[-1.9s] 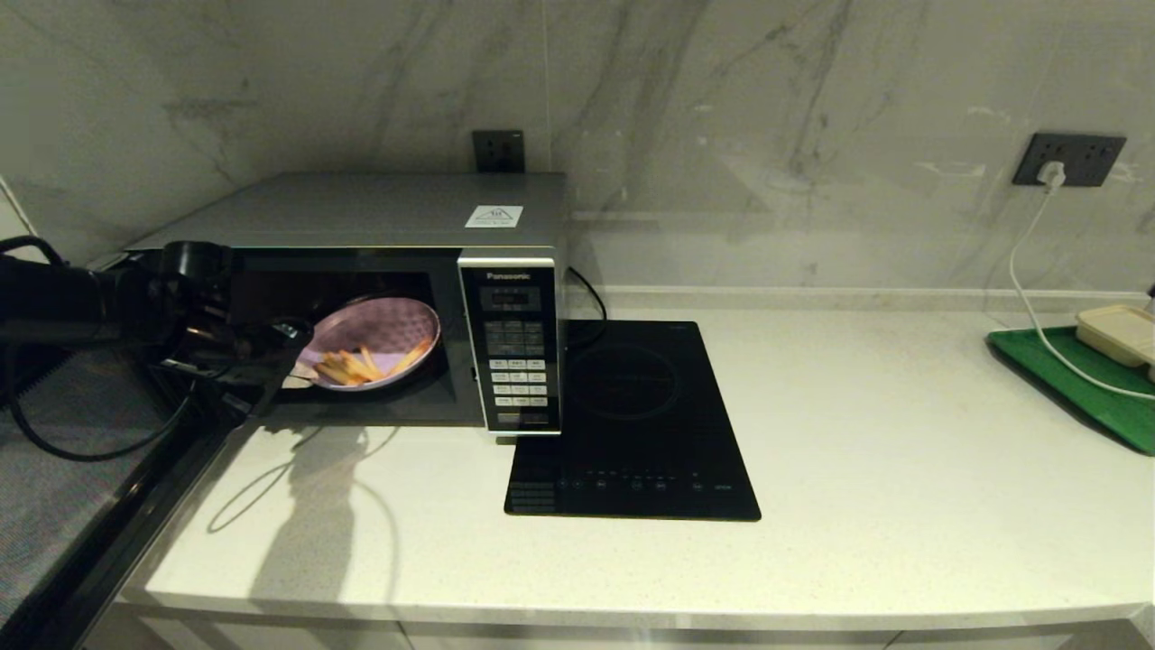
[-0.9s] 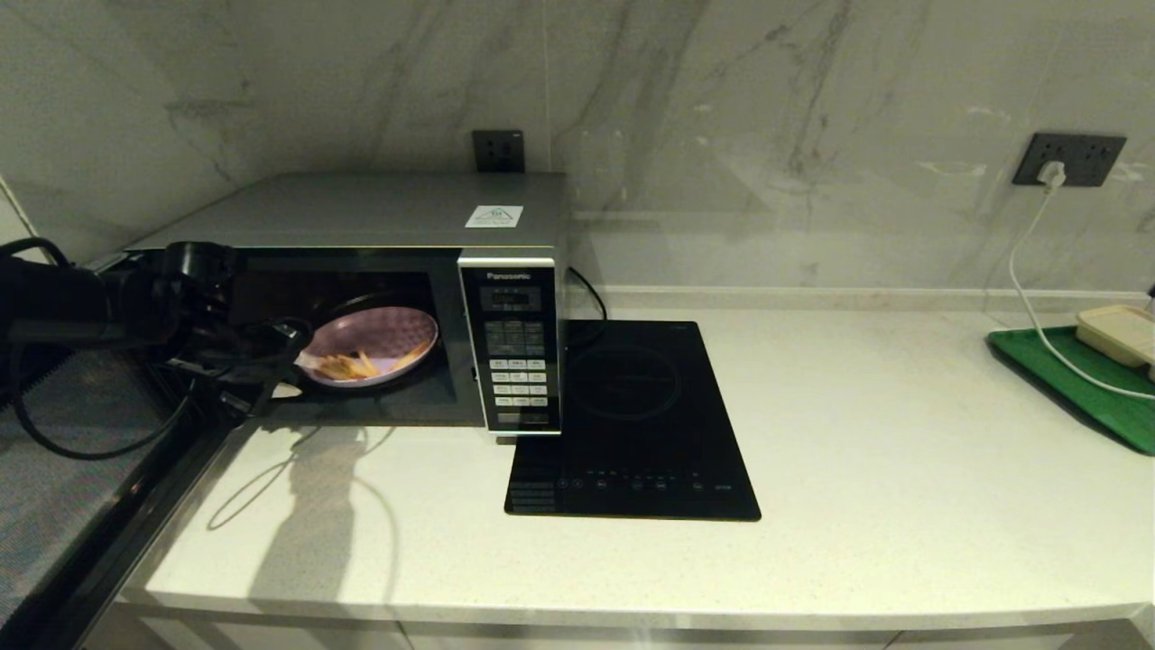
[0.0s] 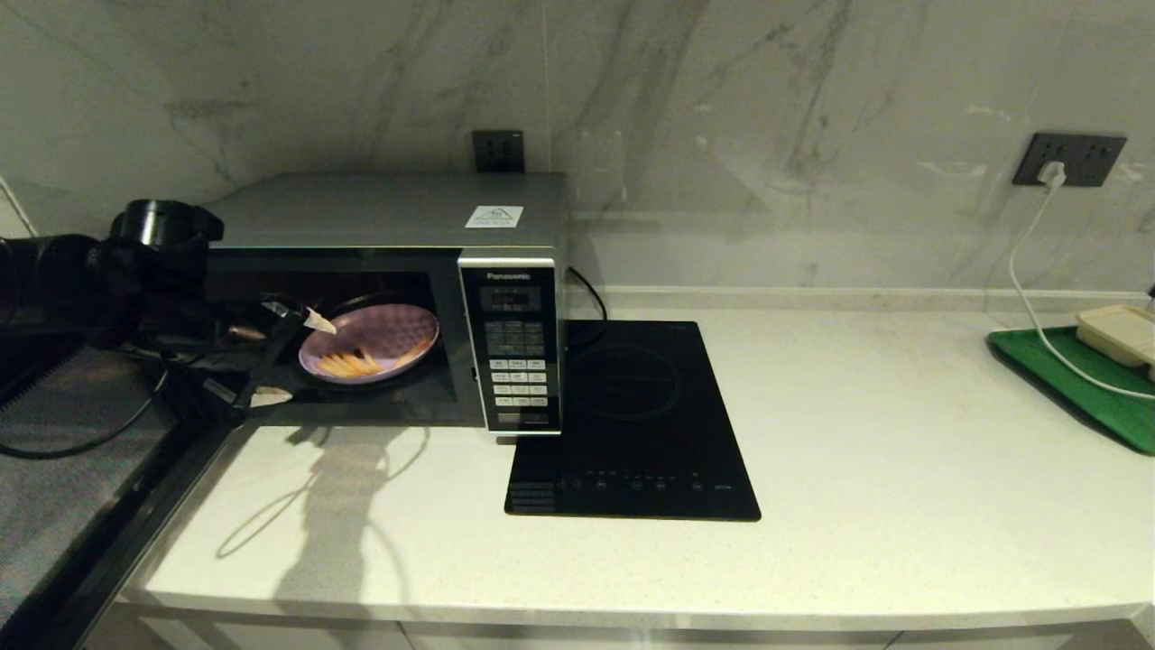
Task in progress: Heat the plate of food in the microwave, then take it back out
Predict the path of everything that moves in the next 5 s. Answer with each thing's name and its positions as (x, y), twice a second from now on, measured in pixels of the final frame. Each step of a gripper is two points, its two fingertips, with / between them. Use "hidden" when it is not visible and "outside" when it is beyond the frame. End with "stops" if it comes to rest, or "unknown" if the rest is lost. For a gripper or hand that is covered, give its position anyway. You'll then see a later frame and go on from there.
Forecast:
silver-framed microwave door: (87, 455) (87, 455) (87, 455) (87, 455) (87, 455) (87, 455) (117, 467) (263, 380) (280, 381) (272, 393) (280, 384)
robot's left gripper: (284, 393)/(329, 329) (271, 442)/(309, 403) (145, 474)/(148, 472) outside outside outside outside (24, 295)/(27, 293) (169, 340)/(172, 338) (261, 444)/(264, 443) (324, 389)/(327, 388)

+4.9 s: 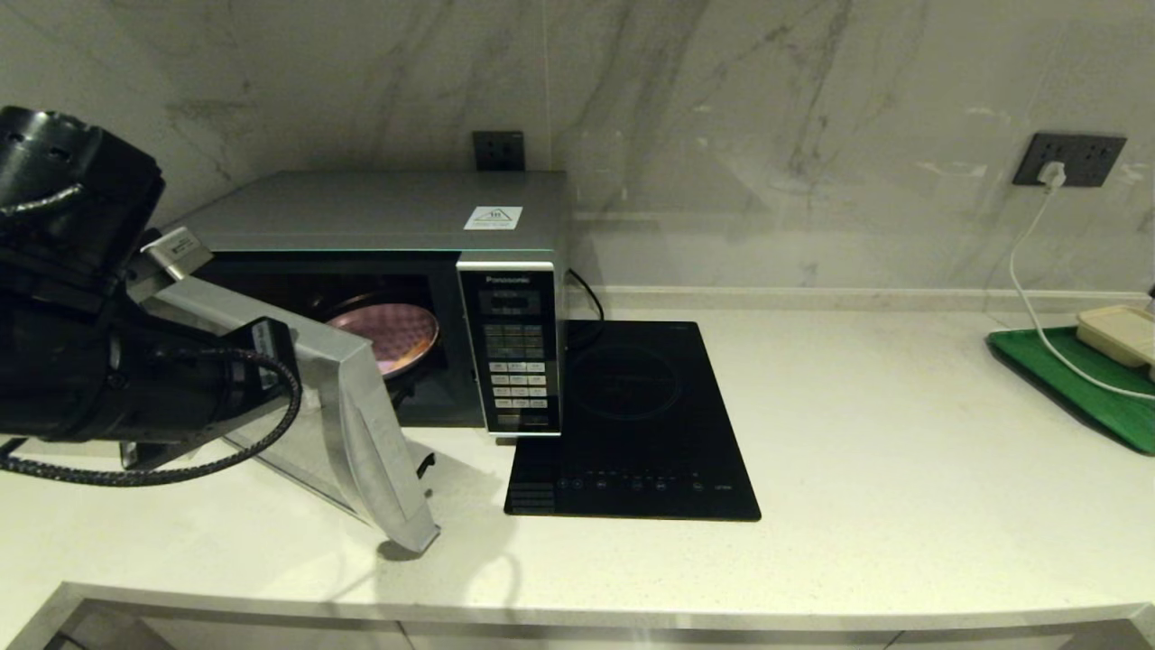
silver-framed microwave door: (278, 388) (287, 373) (296, 358) stops
robot's left gripper: (303, 405)/(306, 404) (391, 354)/(393, 353) (426, 328)/(429, 327) (435, 312)/(438, 311) (454, 375)/(457, 374) (432, 486)/(434, 487) (499, 453)/(502, 454) (537, 470)/(538, 472) (528, 457)/(530, 459) (528, 448)/(529, 449) (528, 438)/(530, 439)

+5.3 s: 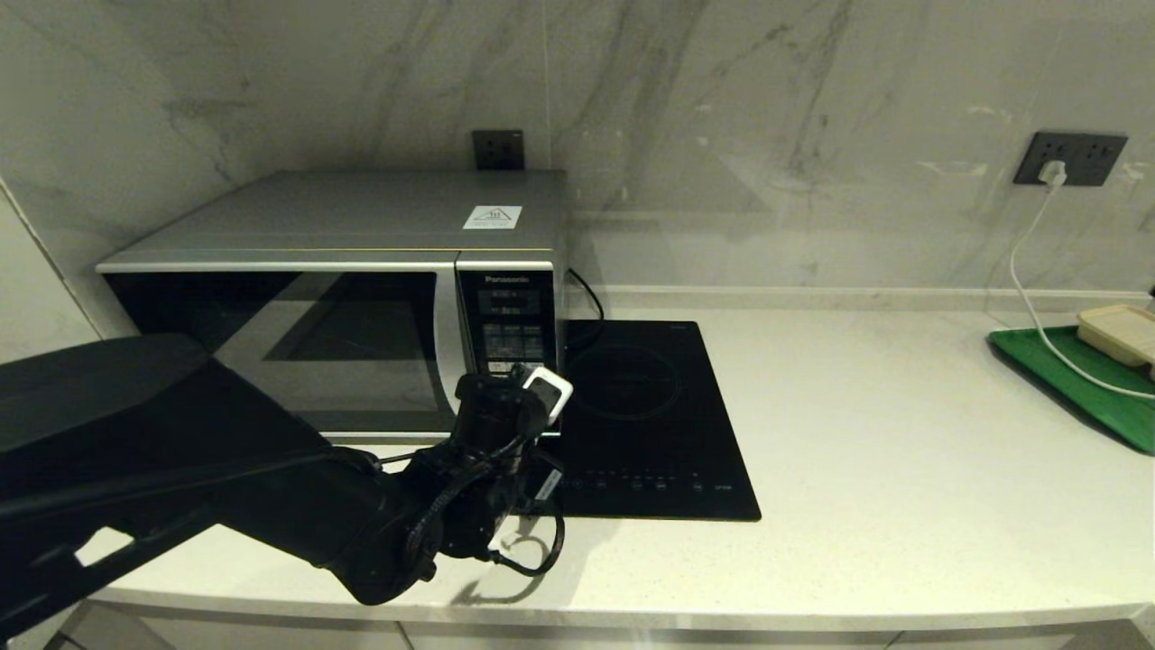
robot's left gripper: (527, 434)/(529, 435) (522, 428)/(524, 429) (521, 439)/(523, 440) (541, 452)/(543, 453) (549, 452)/(551, 453) (558, 451)/(560, 452) (567, 447)/(569, 448) (555, 465)/(557, 466) (541, 452)/(543, 453) (539, 443)/(540, 444) (543, 435)/(545, 436)

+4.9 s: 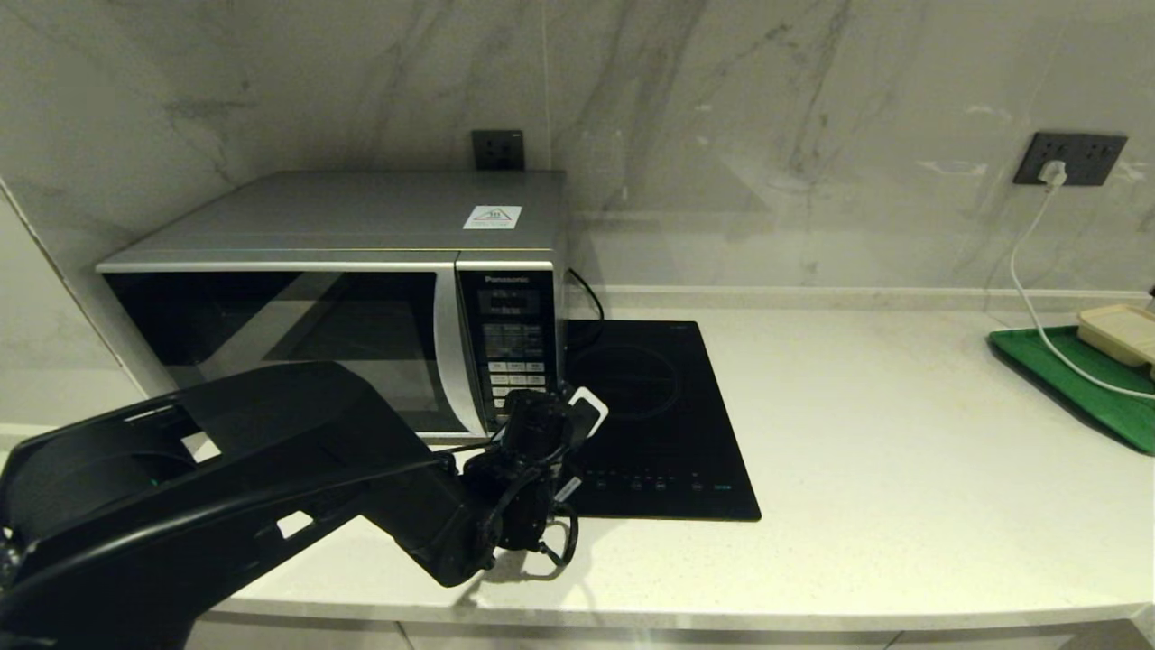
robot's left gripper: (543, 435)/(544, 436) (539, 428)/(541, 430) (534, 421)/(535, 423) (533, 417)/(534, 418) (533, 436)/(534, 438) (553, 451)/(555, 452) (469, 389)/(471, 390) (310, 333)/(312, 333) outside outside outside

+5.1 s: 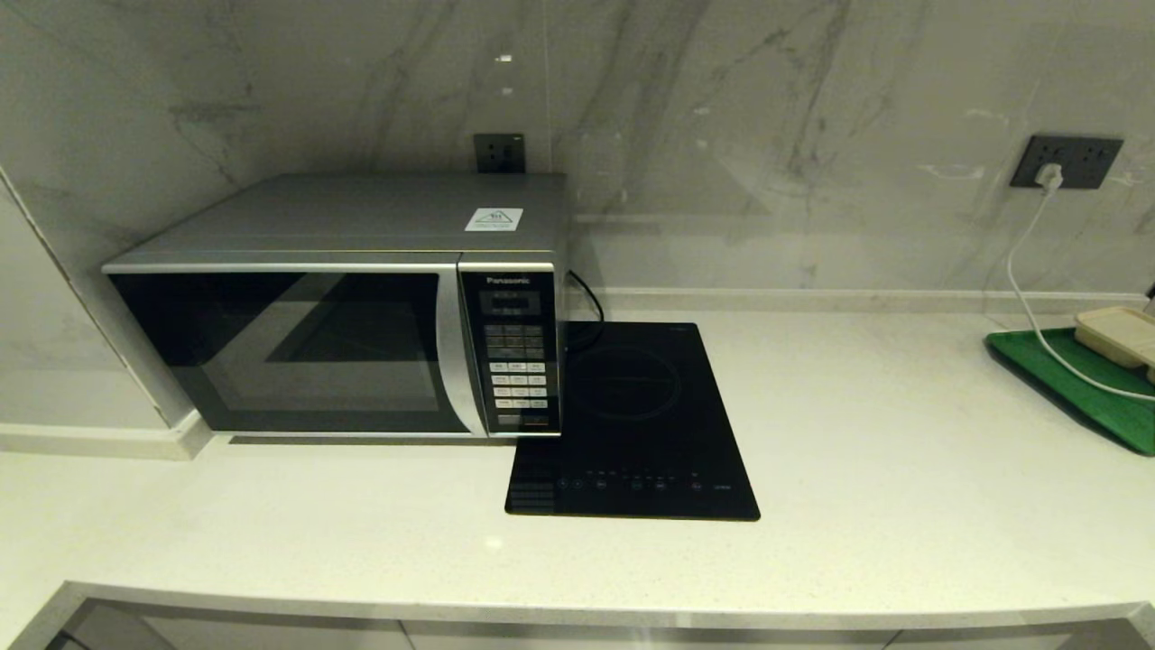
robot's left gripper: outside outside outside outside outside outside (234, 488)/(251, 472) (359, 455)/(361, 437) (381, 452)/(390, 467) (384, 431)/(405, 443) (421, 395)/(442, 413)

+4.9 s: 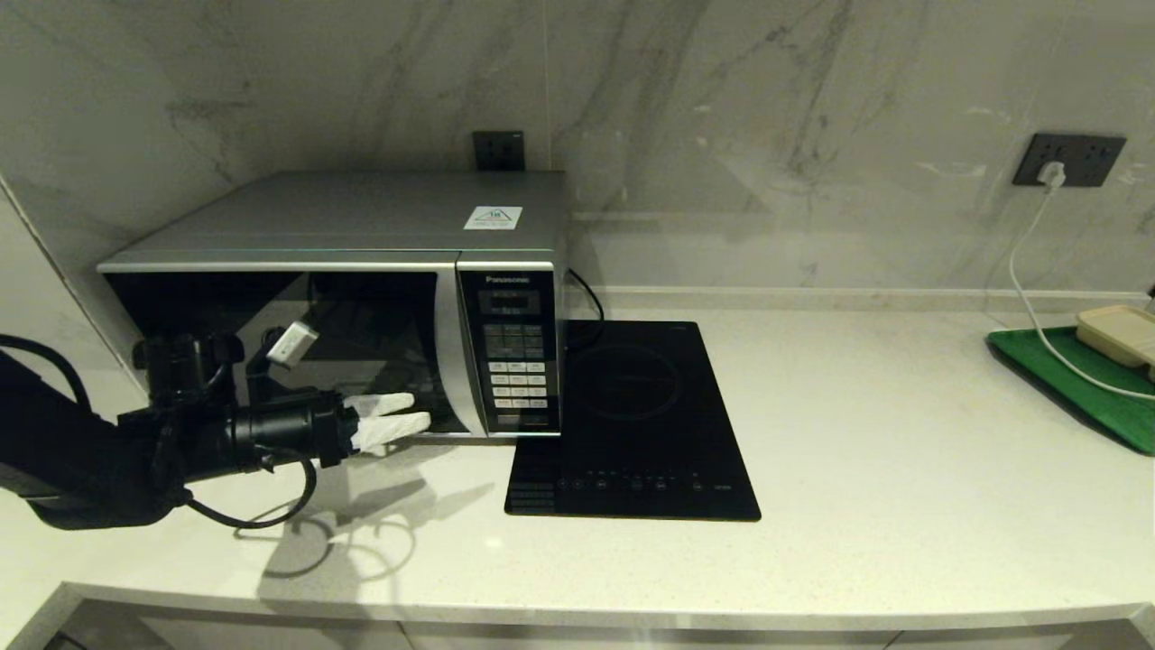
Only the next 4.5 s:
robot's left gripper: (411, 401)/(432, 418) (436, 385)/(458, 407) (451, 376)/(474, 399) (464, 377)/(486, 402) (472, 379)/(494, 402) (458, 391)/(472, 409) (417, 412)/(429, 426) (430, 379)/(452, 395) (457, 378)/(478, 397) (467, 379)/(487, 398)

